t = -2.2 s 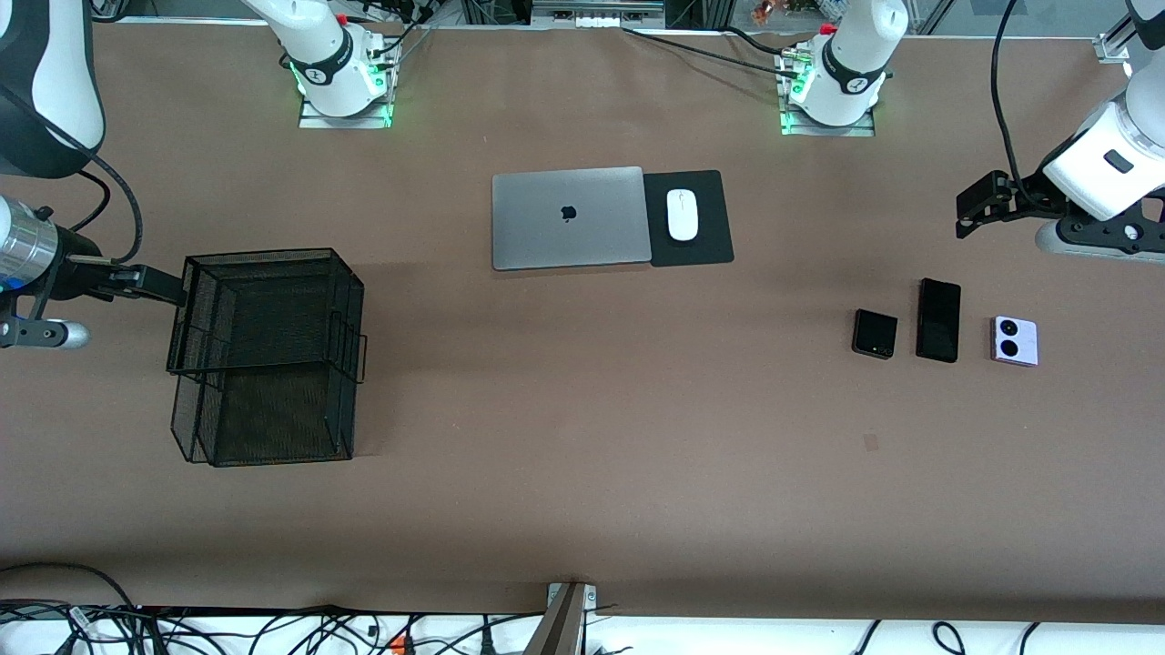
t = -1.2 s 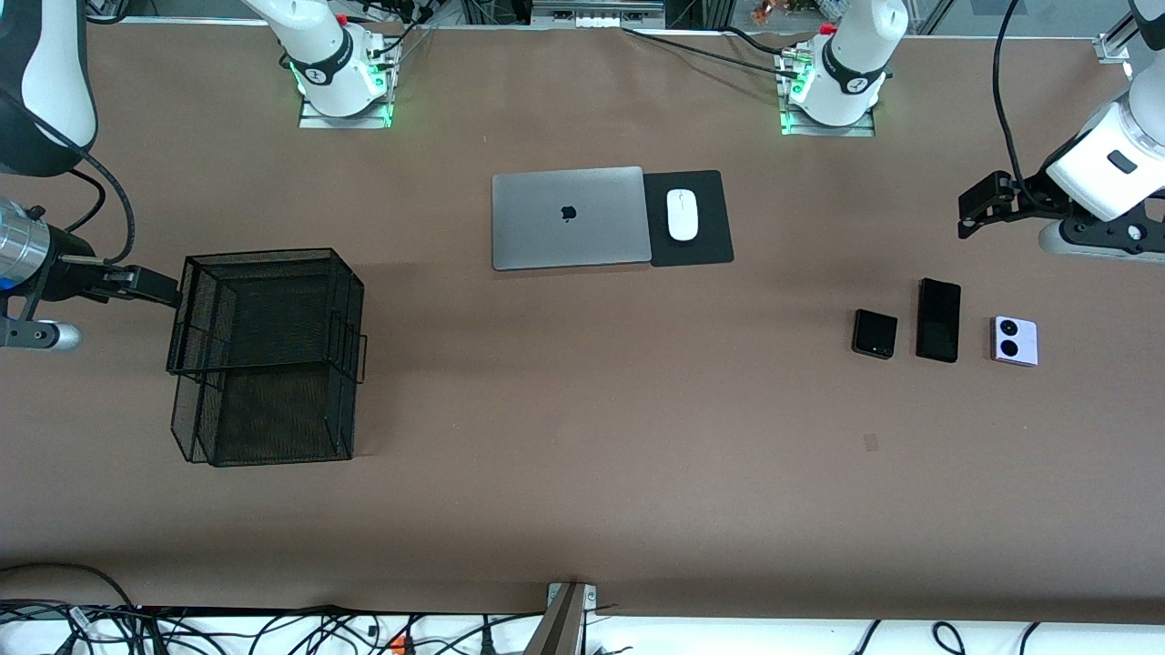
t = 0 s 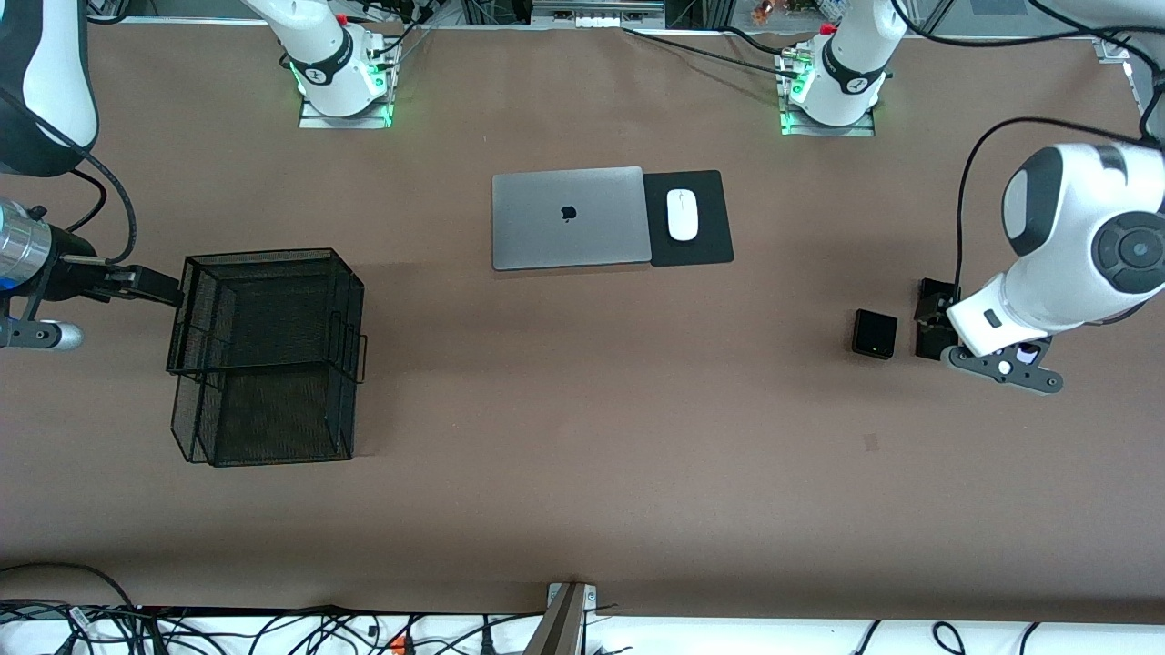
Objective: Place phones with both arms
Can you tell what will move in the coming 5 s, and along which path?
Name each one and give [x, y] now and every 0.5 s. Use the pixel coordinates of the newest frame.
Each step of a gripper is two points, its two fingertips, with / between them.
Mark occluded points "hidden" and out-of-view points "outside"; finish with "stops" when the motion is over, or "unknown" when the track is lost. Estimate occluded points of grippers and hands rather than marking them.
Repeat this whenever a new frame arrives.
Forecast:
small black folded phone: [874, 333] [874, 333] [874, 333] [874, 333] [874, 333] [874, 333] [874, 333] [874, 333] [877, 335] [869, 343] [822, 356]
robot's left gripper: [925, 326]/[987, 343] [903, 341]/[957, 354] [874, 333]/[924, 343] [841, 314]/[887, 331] [846, 318]/[890, 337] [854, 324]/[898, 344] [851, 329]/[894, 348] [855, 333]/[893, 349] [856, 334]/[893, 350] [857, 346]/[895, 360] [839, 360]/[880, 371]

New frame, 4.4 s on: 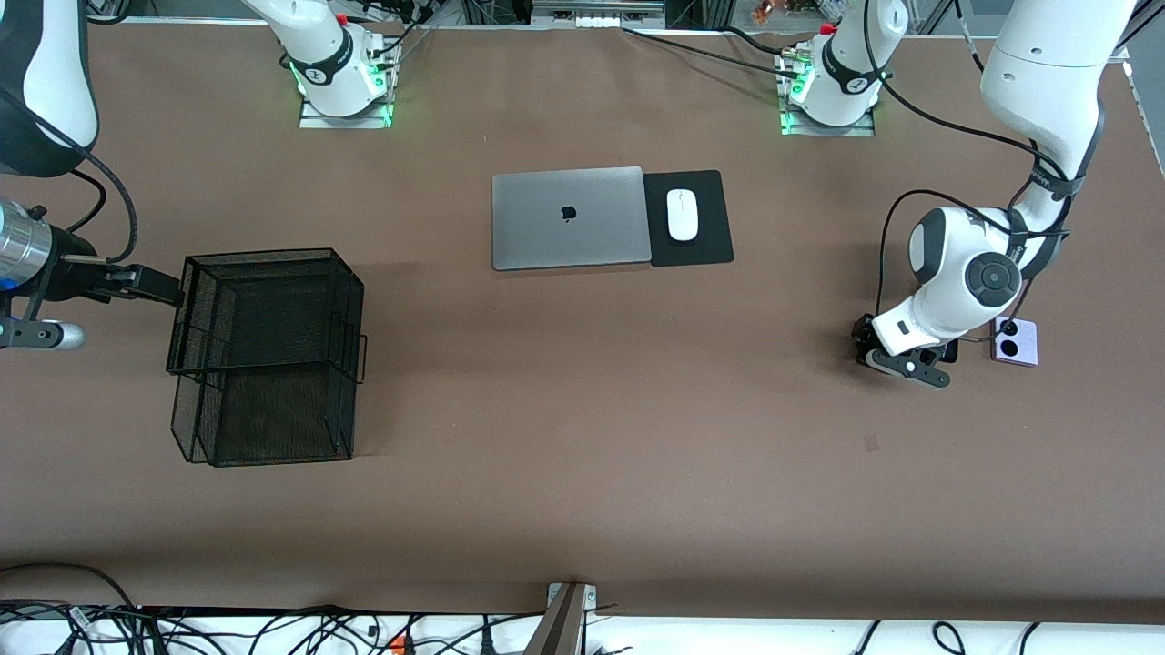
small black folded phone: [879, 340] [832, 353] [785, 366] hidden hidden hidden hidden [559, 369] stops
robot's left gripper: [859, 344]/[896, 358] [844, 356]/[884, 368] [780, 368]/[822, 373] [671, 373]/[711, 368] [594, 363]/[633, 358] [554, 351]/[594, 349] [543, 370]/[582, 367] [535, 373]/[576, 367] [537, 377]/[583, 367] [585, 372]/[637, 365] [651, 347]/[704, 352]

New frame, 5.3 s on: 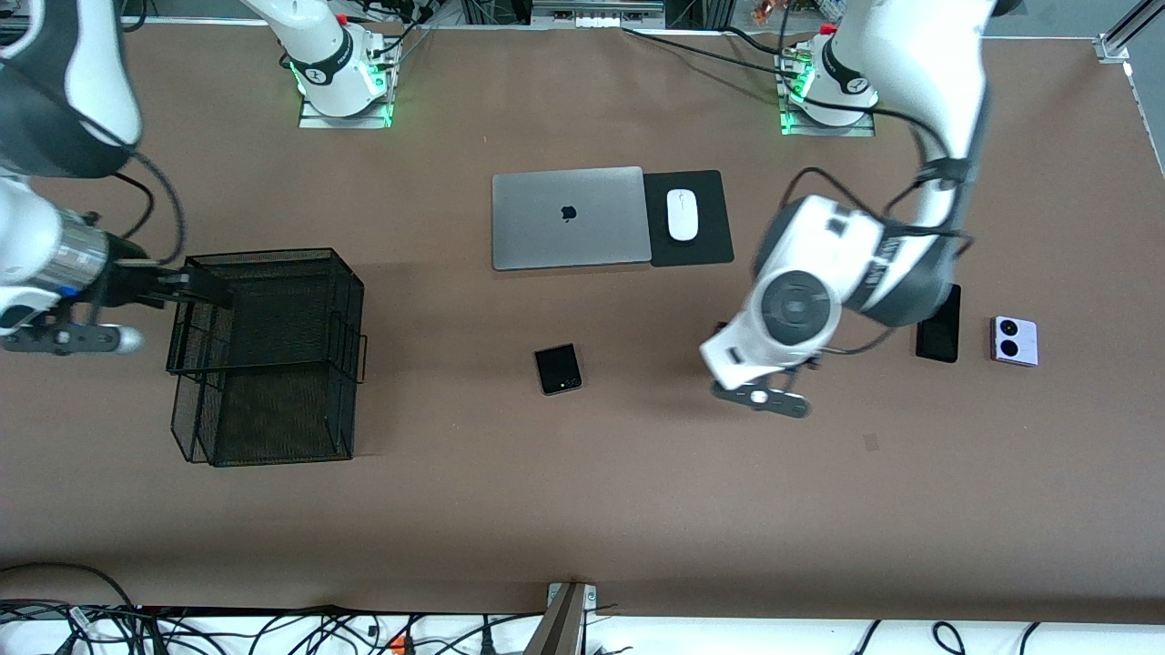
small black folded phone: [559, 369] [559, 369] [559, 369] [559, 369] [559, 369] [559, 369] [559, 369] [559, 369] [559, 369] [559, 369] [474, 388]
robot's left gripper: [730, 344]/[786, 358] [828, 339]/[885, 360] [914, 347]/[970, 373] [963, 349]/[1019, 374] [951, 344]/[1002, 363] [933, 331]/[982, 344] [927, 313]/[974, 324] [926, 309]/[972, 318] [914, 313]/[959, 321] stops
robot's right gripper: [166, 303]/[227, 304] [323, 366]/[383, 360] [460, 411]/[514, 400] [519, 394]/[569, 381] [532, 382]/[579, 368] [533, 375]/[579, 361] [536, 374]/[581, 360] [535, 376]/[580, 362] [534, 376]/[579, 361] [538, 377]/[576, 365] [472, 396]/[514, 390]

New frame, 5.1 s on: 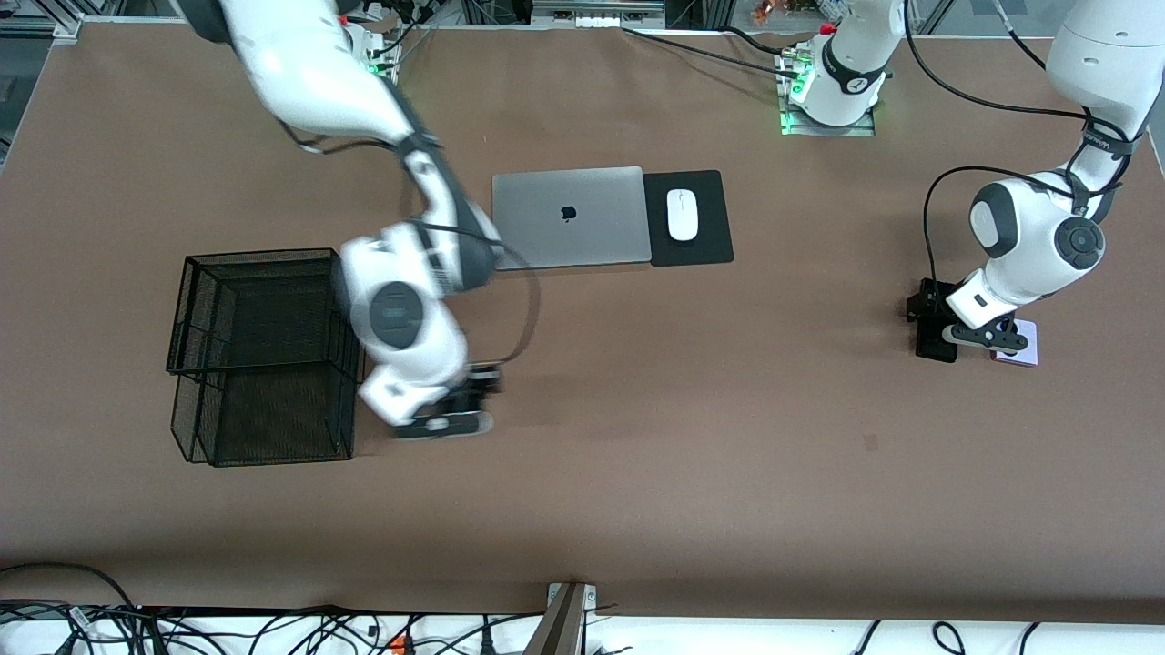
small black folded phone: [459, 391] [260, 365] [240, 338] [222, 315] stops
long black smartphone: [937, 320] [936, 323] [943, 330] [942, 339] [893, 362] [787, 365] hidden hidden [544, 364] [539, 379] [537, 386]
robot's left gripper: [909, 318]/[954, 326] [915, 322]/[952, 328] [916, 323]/[953, 330] [927, 338]/[966, 343] [887, 362]/[926, 364] [771, 373]/[811, 370] [664, 363]/[704, 358] [581, 349]/[621, 349] [525, 361]/[564, 362] [515, 381]/[553, 381] [509, 384]/[555, 380]
robot's right gripper: [439, 397]/[484, 394] [229, 351]/[281, 357] [193, 302]/[240, 309] [206, 306]/[251, 310] [195, 315]/[240, 318] [192, 316]/[242, 320] [176, 327]/[233, 331] [169, 335]/[228, 337] [193, 337]/[246, 340] [205, 337]/[256, 343] [206, 338]/[257, 344]

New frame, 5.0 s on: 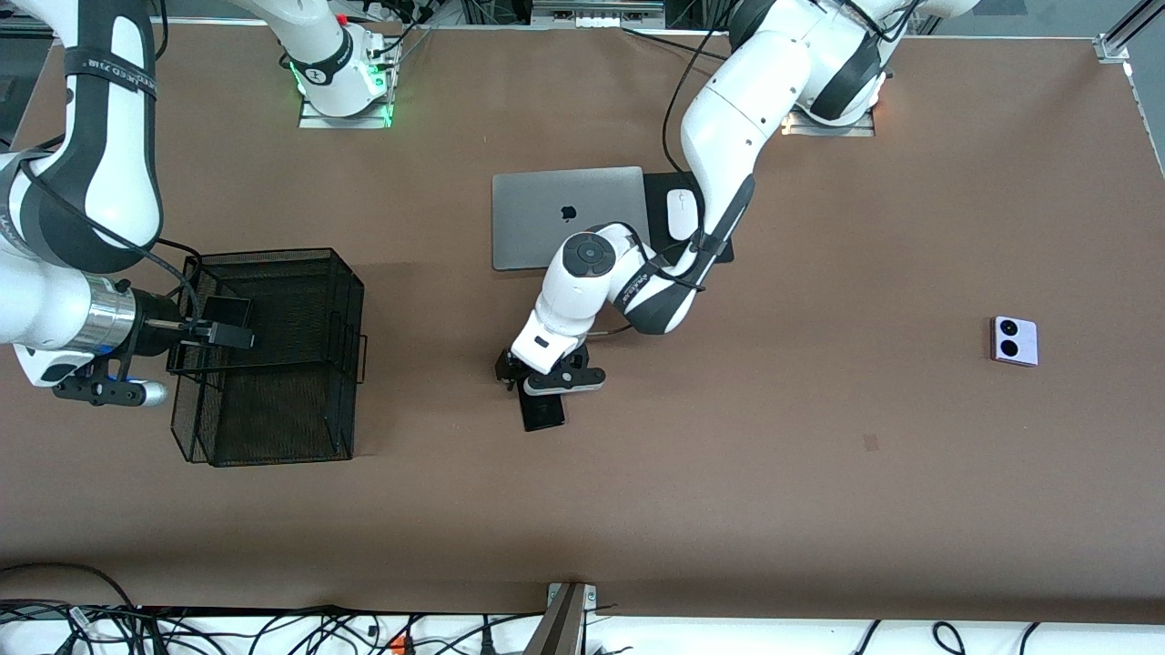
long black smartphone: [537, 386] [537, 386] [537, 386] [537, 386] [537, 386] [537, 386] [537, 386] [537, 386] [472, 388] [397, 391] [294, 360]
robot's left gripper: [508, 384]/[555, 380] [531, 381]/[580, 375] [607, 389]/[658, 391] [755, 378]/[809, 392] [885, 374]/[940, 396] [980, 369]/[1038, 388] [1041, 351]/[1098, 370] [1012, 338]/[1063, 355] [1008, 333]/[1057, 347] [990, 339]/[1038, 355] [989, 341]/[1036, 357]
robot's right gripper: [206, 338]/[257, 344] [223, 344]/[275, 348] [323, 369]/[379, 371] [460, 397]/[513, 395] [502, 395]/[552, 389] [510, 391]/[558, 383] [512, 391]/[558, 383] [514, 392]/[557, 384] [515, 394]/[553, 387] [401, 406]/[447, 402] [266, 361]/[314, 358]

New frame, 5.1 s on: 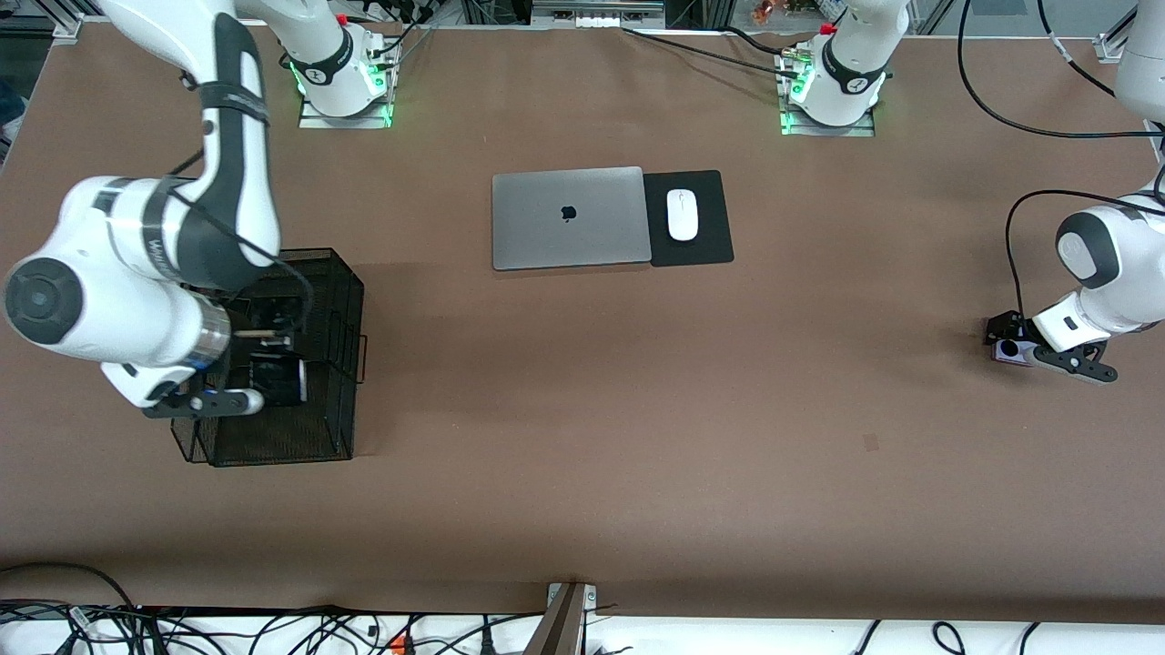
long black smartphone: [277, 353] [266, 307] [275, 301] [284, 300] stops
lavender folded phone: [1014, 340] [1021, 344] [1020, 344] [1020, 344] [1020, 345] [1007, 354] [981, 373] [915, 381] hidden hidden hidden
robot's left gripper: [989, 341]/[1036, 357] [998, 339]/[1046, 353] [996, 341]/[1043, 352] [992, 343]/[1039, 354] [997, 345]/[1039, 354] [981, 355]/[1022, 363] [954, 377]/[996, 382] [897, 389]/[942, 388] [802, 385]/[847, 380] [698, 371]/[742, 363] [607, 376]/[650, 367]
robot's right gripper: [256, 355]/[303, 353] [248, 309]/[288, 308] [266, 301]/[305, 301] [268, 302]/[307, 301] [267, 311]/[306, 311] [268, 312]/[308, 312] [260, 314]/[310, 314] [230, 320]/[283, 320] [180, 315]/[237, 317] [195, 332]/[251, 338] [203, 332]/[258, 340]

